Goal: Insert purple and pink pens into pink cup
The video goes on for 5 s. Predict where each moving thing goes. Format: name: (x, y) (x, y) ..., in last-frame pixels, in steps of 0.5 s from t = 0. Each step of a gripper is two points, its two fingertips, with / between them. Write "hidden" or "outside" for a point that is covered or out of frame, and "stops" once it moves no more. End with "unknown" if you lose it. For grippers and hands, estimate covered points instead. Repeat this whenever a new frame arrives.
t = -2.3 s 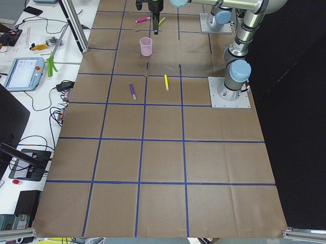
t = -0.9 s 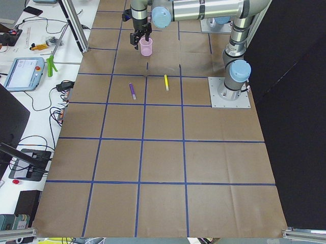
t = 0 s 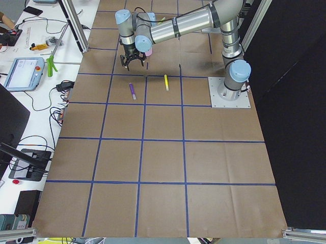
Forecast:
purple pen: (132, 91) (132, 91) (132, 91) (132, 91) (133, 91) (133, 90) (136, 79) (143, 63) (150, 48) (150, 42) (149, 37)
right gripper: (128, 70)/(143, 66) (125, 79)/(140, 75) (124, 84)/(138, 81) (125, 86)/(138, 84) (127, 86)/(136, 84) (129, 83)/(133, 83) (134, 72)/(137, 72) (141, 56)/(144, 56) (148, 40)/(151, 40) (148, 35)/(151, 35) (147, 30)/(151, 30)

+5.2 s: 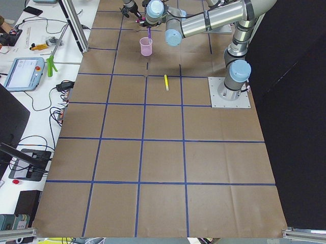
purple pen: (149, 35) (146, 36) (143, 37) (145, 40) (147, 43) stops
pink pen: (143, 20) hidden hidden hidden hidden hidden hidden hidden hidden hidden (147, 29)
right gripper: (147, 28)/(151, 28) (144, 29)/(147, 29) (140, 30)/(144, 30) (141, 32)/(148, 32) (142, 35)/(152, 35) (143, 32)/(155, 29) (145, 29)/(157, 22) (146, 29)/(158, 21) (147, 31)/(156, 21) (148, 31)/(155, 22) (151, 32)/(154, 23)
left gripper: (128, 17)/(141, 20) outside outside outside outside outside outside outside outside outside (144, 21)/(147, 22)

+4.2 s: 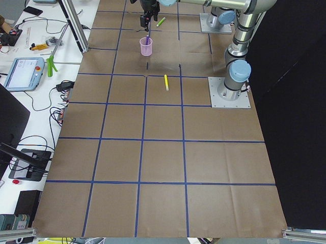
pink pen: hidden hidden (147, 31) (146, 37) (146, 43) (146, 47) stops
right gripper: (147, 31)/(156, 21) (149, 32)/(155, 23) (151, 32)/(154, 24) (151, 34)/(153, 26) (152, 35)/(153, 28) stops
left gripper: outside outside (143, 22)/(147, 22) (141, 24)/(148, 25) (138, 25)/(148, 27) (136, 26)/(149, 28) outside outside outside outside outside

